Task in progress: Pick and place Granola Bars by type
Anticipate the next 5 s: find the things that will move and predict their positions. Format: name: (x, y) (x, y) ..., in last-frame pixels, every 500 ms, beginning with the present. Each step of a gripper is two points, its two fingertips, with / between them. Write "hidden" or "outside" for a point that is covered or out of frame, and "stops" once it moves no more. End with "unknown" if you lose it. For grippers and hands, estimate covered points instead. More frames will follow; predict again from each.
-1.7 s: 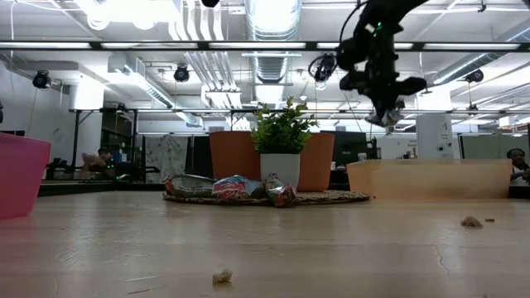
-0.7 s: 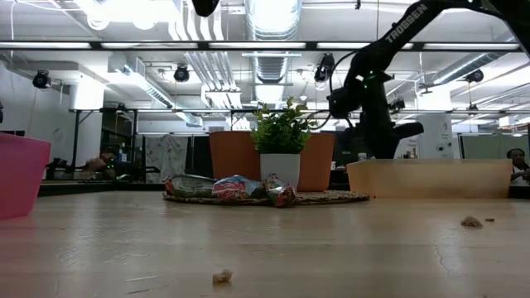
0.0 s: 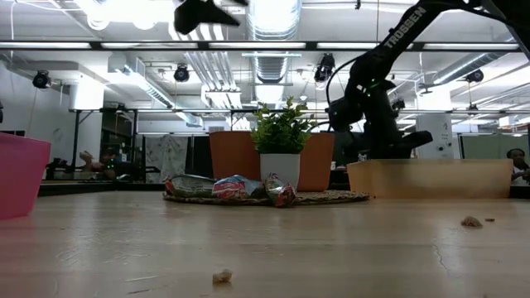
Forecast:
brown and silver granola bar: hidden hidden hidden hidden hidden hidden hidden (204, 137) (229, 76) (253, 15) hidden
robot's left gripper: (240, 16)/outside (205, 76)/(217, 66) (188, 124)/(202, 115) (194, 153)/(211, 148) (187, 175)/(204, 175) (188, 186)/(203, 187) (191, 185)/(192, 185) (195, 138)/(195, 138) (216, 77)/(216, 77) (249, 17)/(249, 17) outside
robot's right gripper: (398, 184)/(401, 184) (375, 156)/(387, 155) (345, 104)/(355, 111) (339, 84)/(348, 93) (341, 83)/(349, 91) (341, 83)/(349, 91) (338, 75)/(346, 83) (337, 70)/(345, 79) (323, 50)/(329, 62) outside outside

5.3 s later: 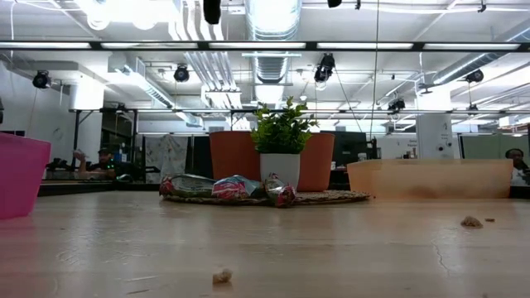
brown and silver granola bar: hidden hidden hidden hidden hidden (363, 29) (376, 64) (390, 116) (384, 153) (385, 177) (390, 188)
robot's right gripper: outside outside outside outside outside (331, 6)/(331, 6) (384, 68)/(384, 68) (381, 122)/(381, 122) (373, 153)/(374, 153) (374, 177)/(375, 177) (367, 179)/(374, 180)

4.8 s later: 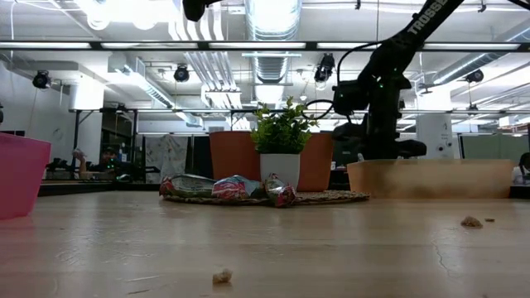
robot's left gripper: outside outside outside outside outside outside (242, 8)/outside (238, 15)/outside (212, 47)/(225, 37) (224, 46)/(239, 38) (201, 81)/(224, 80)
robot's right gripper: (372, 183)/(374, 184) (353, 157)/(365, 161) (347, 123)/(359, 129) (355, 50)/(358, 62) (396, 22)/(392, 39) (423, 33)/(411, 51) (416, 70)/(409, 85) (409, 80)/(404, 94) (408, 86)/(403, 99) stops

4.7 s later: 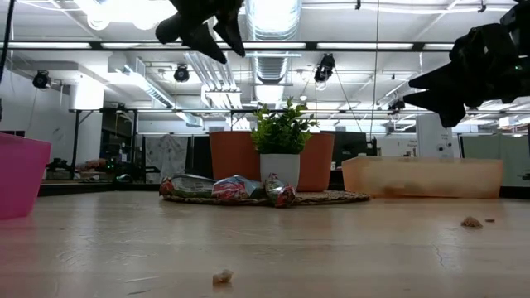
red and green granola bar: (189, 186) (189, 186) (189, 186) (189, 186) (189, 186) (183, 171) (175, 145) (166, 119) (121, 71) hidden hidden
robot's left gripper: (226, 56)/(242, 49) (199, 101)/(227, 100) (176, 139)/(204, 144) (164, 166)/(193, 170) (161, 181)/(190, 183) (163, 188)/(174, 189) (166, 177)/(167, 177) (149, 119)/(150, 119) (102, 72)/(103, 71) outside outside

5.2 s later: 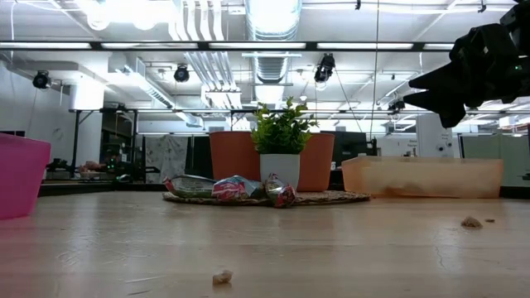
red and green granola bar: (197, 187) (197, 187) (197, 187) (197, 187) (197, 187) (197, 187) (197, 187) (197, 187) (197, 187) (197, 187) (194, 164)
robot's left gripper: outside outside outside outside outside (58, 38)/(46, 18) (184, 74)/(193, 69) (200, 125)/(213, 130) (190, 161)/(202, 168) (185, 183)/(197, 190) (192, 186)/(197, 189)

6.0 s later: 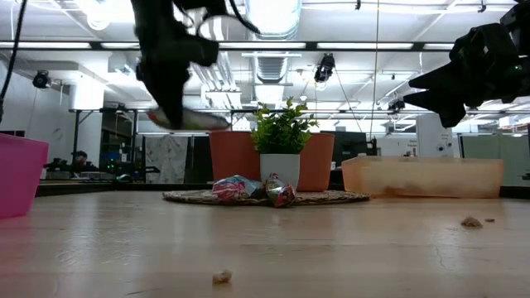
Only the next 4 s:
red and green granola bar: (188, 119) (142, 36) hidden hidden hidden hidden hidden hidden hidden
robot's left gripper: (178, 122)/(178, 122) (142, 49)/(142, 49) outside outside outside outside outside outside outside

